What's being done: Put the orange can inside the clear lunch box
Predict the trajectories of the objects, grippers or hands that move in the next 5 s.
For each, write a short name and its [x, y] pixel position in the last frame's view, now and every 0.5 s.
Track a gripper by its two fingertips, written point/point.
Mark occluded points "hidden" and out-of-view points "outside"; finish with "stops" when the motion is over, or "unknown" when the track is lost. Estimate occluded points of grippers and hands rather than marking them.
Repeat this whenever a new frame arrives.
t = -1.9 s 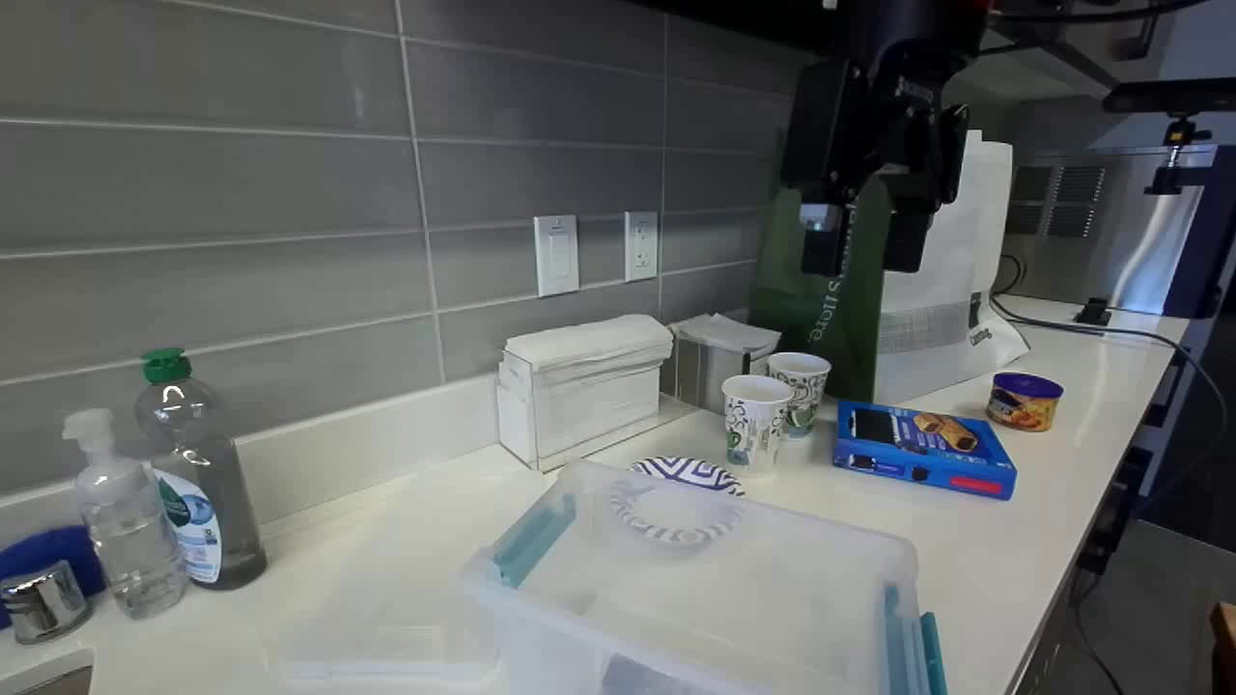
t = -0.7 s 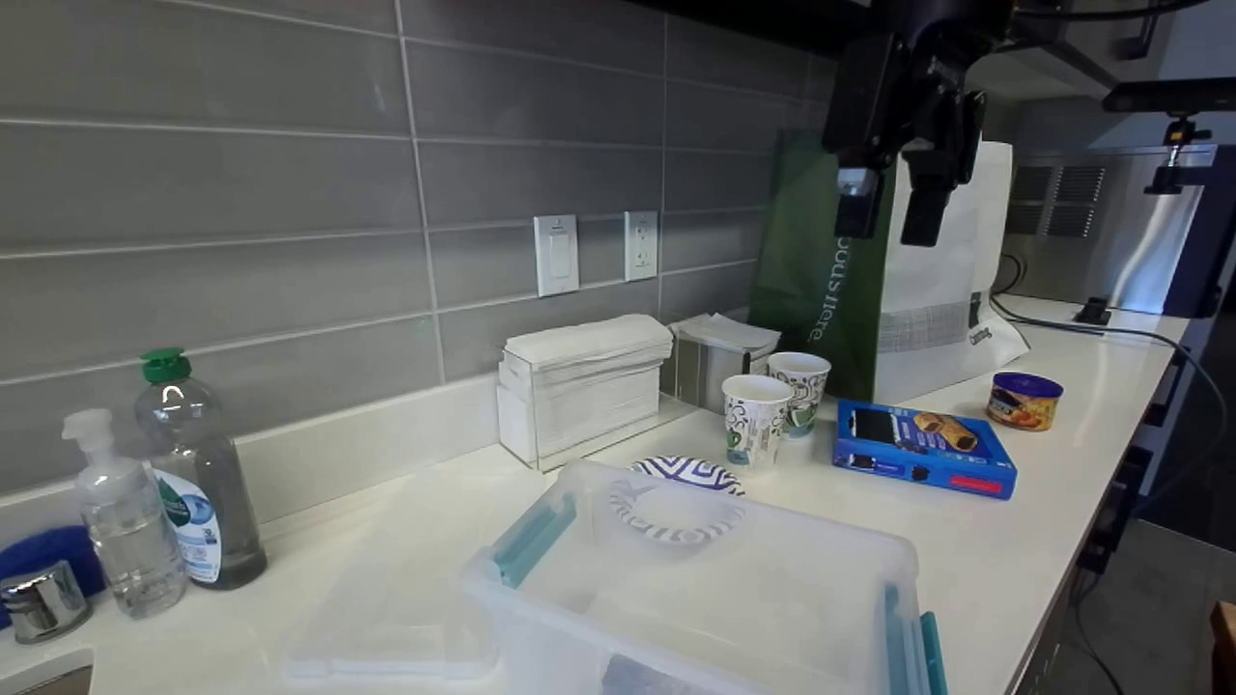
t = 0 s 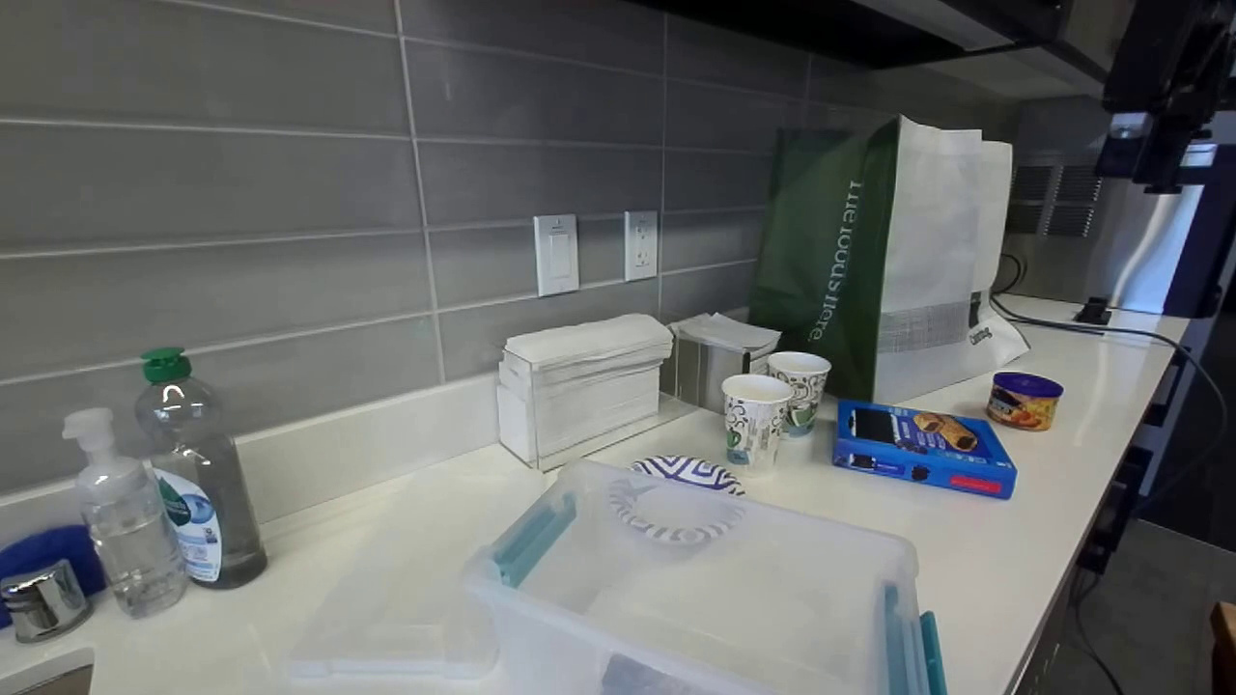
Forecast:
gripper: [1145, 188]/[1111, 184] [1103, 241]/[1056, 241] [1100, 290]/[1044, 282] [1098, 294]/[1042, 286] [1107, 326]/[1046, 322] [1109, 365]/[1048, 362] [1081, 375]/[1022, 369] [1063, 386]/[1005, 381] [1047, 387]/[990, 382] [1035, 393]/[980, 385] [1037, 398]/[982, 387]

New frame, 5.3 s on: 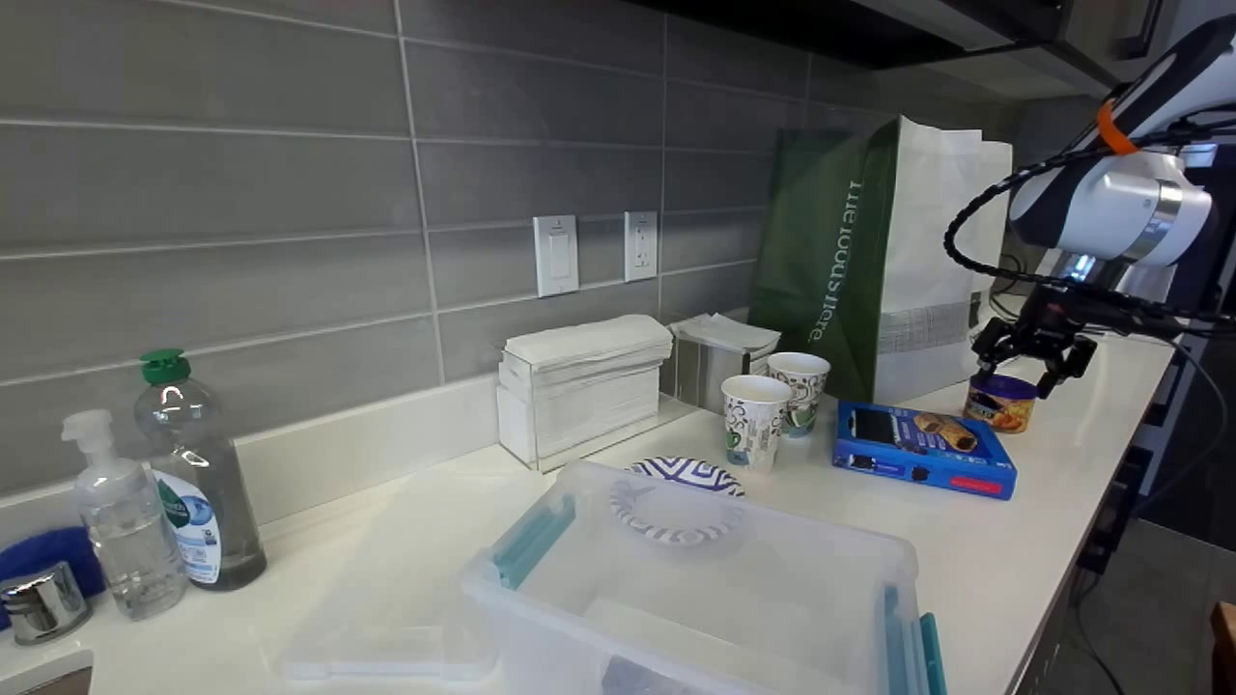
orange can with purple lid: [1000, 404] [998, 404] [995, 404] [993, 404] [991, 404] [989, 400] [986, 397] stops
gripper: [1038, 397]/[984, 387] [1036, 393]/[983, 384] [1032, 393]/[979, 384] [1029, 396]/[979, 391] [1027, 396]/[980, 394] [1021, 394]/[977, 395] [1015, 390]/[971, 394] [1014, 388]/[967, 391] stops

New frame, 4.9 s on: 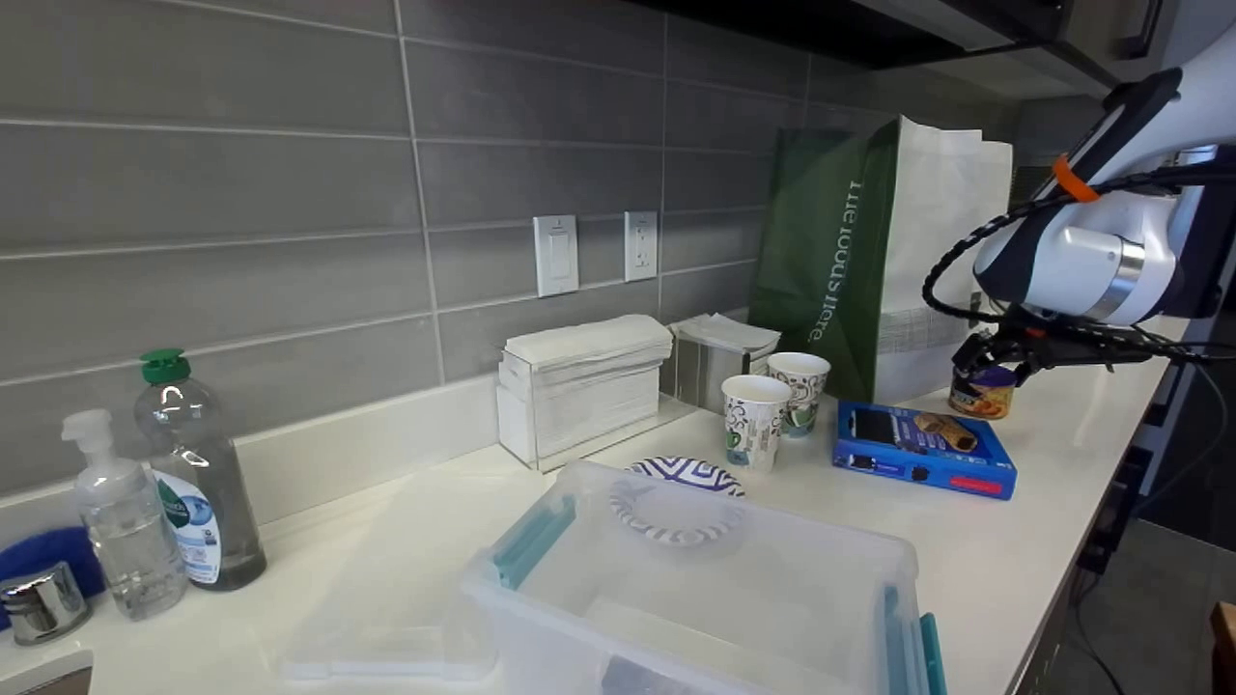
orange can with purple lid: [981, 392] [986, 388] [984, 357] [982, 323] [976, 333] [926, 395] [845, 436] [756, 471] [678, 509] [666, 565] [665, 604]
gripper: [1010, 384]/[961, 387] [1017, 385]/[968, 386] [984, 328]/[941, 328] [995, 320]/[973, 310] [1003, 322]/[984, 311] [941, 372]/[946, 367] [842, 417]/[880, 435] [737, 431]/[802, 472] [646, 459]/[732, 512] [625, 509]/[716, 562] [628, 573]/[729, 629]

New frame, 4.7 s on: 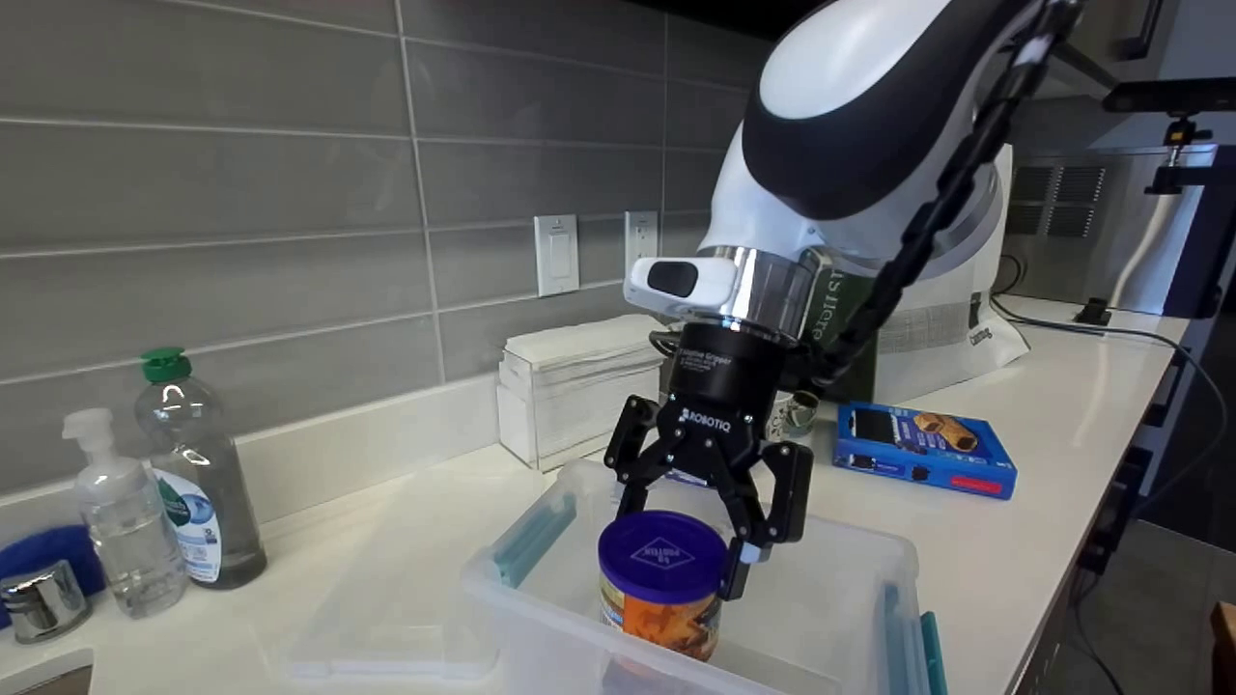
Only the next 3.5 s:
orange can with purple lid: [661, 591] [669, 616] [677, 641] stops
gripper: [626, 542]/[722, 596] [631, 587]/[735, 643] [638, 605]/[746, 659] [631, 595]/[746, 649] [618, 548]/[734, 604] [656, 425]/[745, 477] [803, 353]/[881, 391] [927, 195]/[1003, 201]

